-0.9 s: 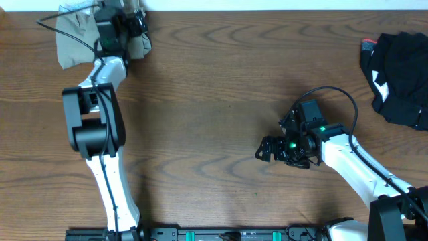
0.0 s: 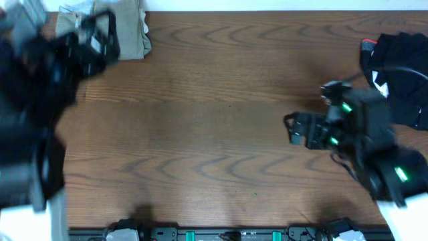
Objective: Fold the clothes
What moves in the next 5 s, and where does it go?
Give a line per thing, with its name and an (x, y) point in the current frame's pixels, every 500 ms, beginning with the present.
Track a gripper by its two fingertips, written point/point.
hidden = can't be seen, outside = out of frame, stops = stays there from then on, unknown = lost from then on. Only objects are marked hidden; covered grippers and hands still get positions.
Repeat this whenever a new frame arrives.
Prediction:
robot's left gripper: (77, 40)/(113, 23) (86, 124)/(127, 116) (108, 142)/(144, 132) (115, 142)/(148, 130) stops
robot's right gripper: (287, 119)/(323, 120) (318, 155)/(357, 152) (330, 170)/(370, 172) (330, 177)/(370, 180) (330, 178)/(370, 180) (366, 171)/(408, 190) (357, 139)/(401, 149) (328, 131)/(368, 131) (320, 129)/(358, 126) (317, 129)/(354, 126) (312, 134)/(347, 132)

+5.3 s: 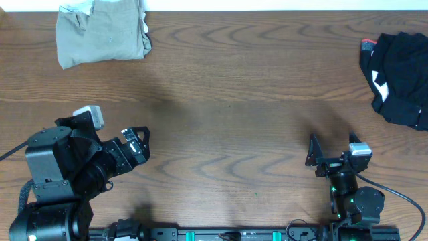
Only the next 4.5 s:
robot's left gripper: (115, 141)/(148, 130) (115, 141)/(148, 130) (115, 142)/(149, 130) (132, 126)/(165, 128) (139, 126)/(172, 137) (132, 134)/(167, 141) (125, 135)/(161, 140) stops

